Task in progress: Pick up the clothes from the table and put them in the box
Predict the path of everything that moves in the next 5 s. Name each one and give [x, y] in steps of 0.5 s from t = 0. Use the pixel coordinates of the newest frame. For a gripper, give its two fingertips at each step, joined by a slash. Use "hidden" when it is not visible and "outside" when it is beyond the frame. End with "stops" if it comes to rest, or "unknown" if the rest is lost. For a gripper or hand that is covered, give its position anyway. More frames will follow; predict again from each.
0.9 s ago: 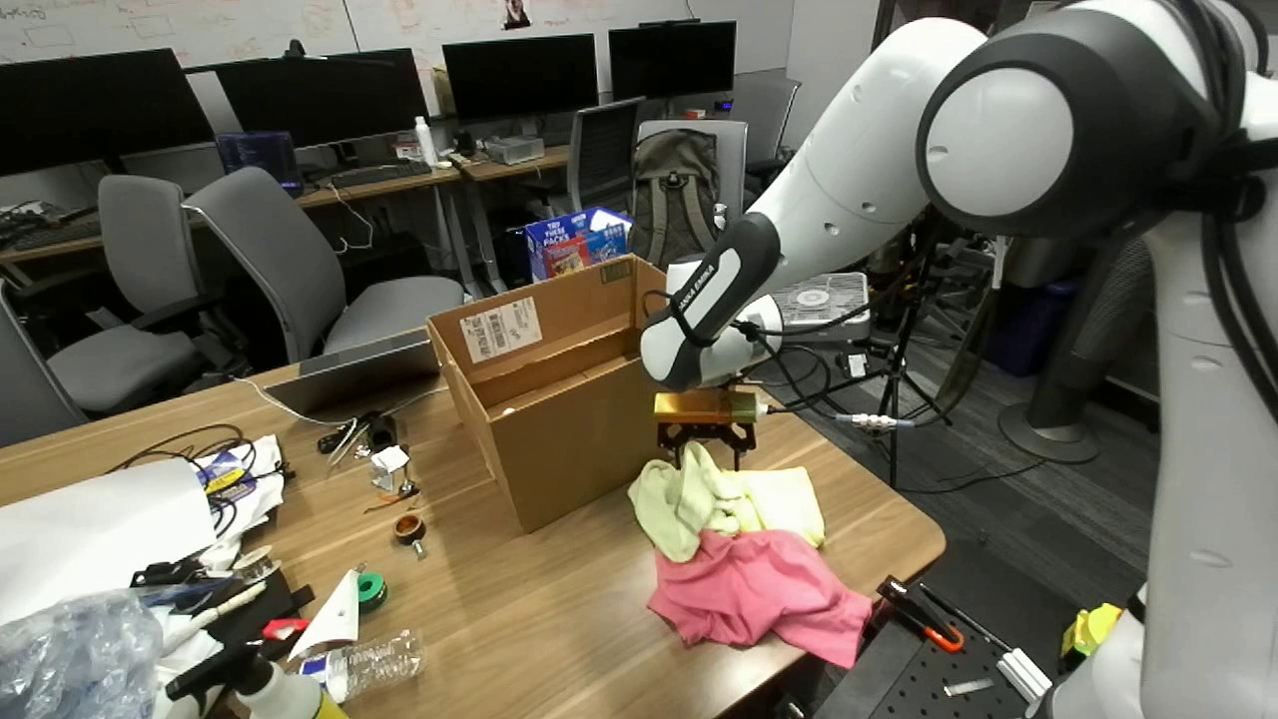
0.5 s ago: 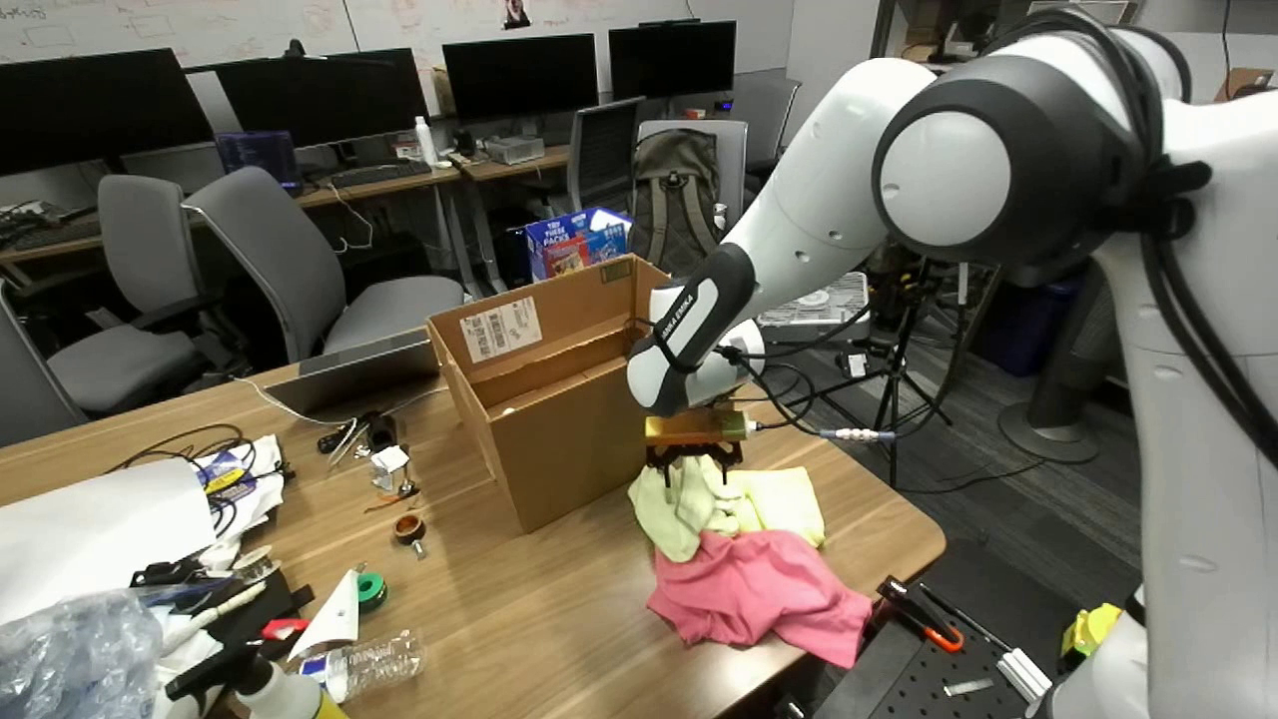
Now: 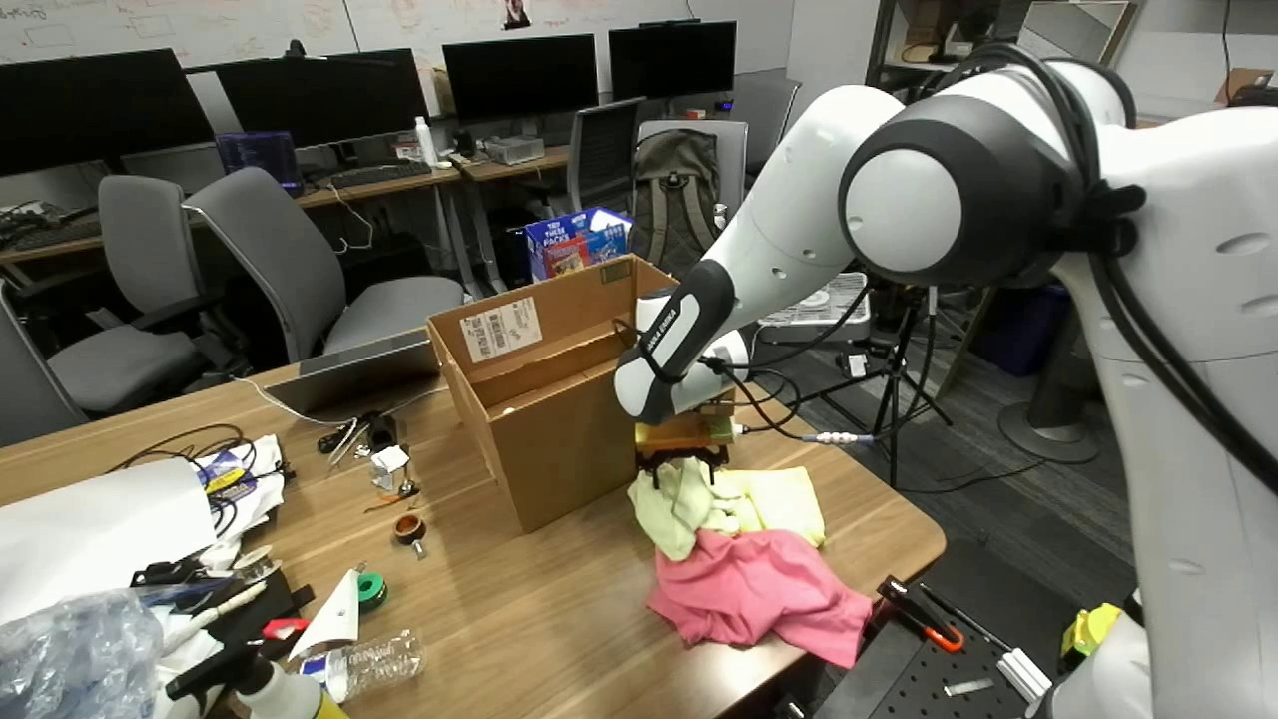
light green cloth: [685, 507] [685, 502] [689, 499] [687, 497] [685, 495] [682, 488] [639, 464] [595, 439] [558, 389] [524, 326] [520, 281]
gripper: [711, 481]/[661, 485] [715, 472]/[667, 476] [725, 472]/[678, 476] [711, 475]/[689, 477] [694, 464]/[693, 464] [678, 443]/[677, 443] [633, 402]/[631, 401] [594, 357]/[592, 357] [547, 300]/[545, 299] [511, 208]/[509, 206] [504, 133]/[502, 131]

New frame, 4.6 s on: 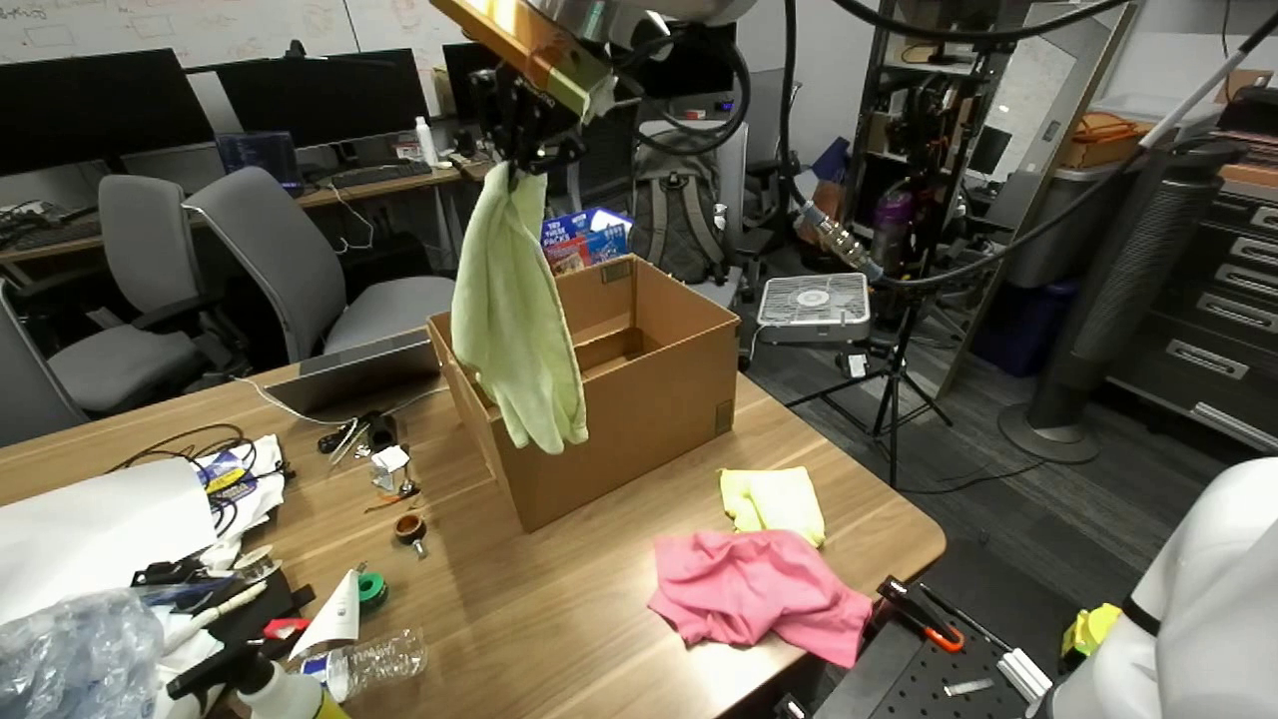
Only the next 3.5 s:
light green cloth: [517, 314] [521, 272] [525, 231] [545, 206] hidden hidden hidden hidden
gripper: [507, 190]/[505, 188] [504, 123]/[503, 121] [520, 100]/[518, 98] [540, 83]/[539, 81] [624, 75]/[612, 57] [677, 130]/[624, 103] [726, 164]/[640, 156] [780, 172]/[688, 165]

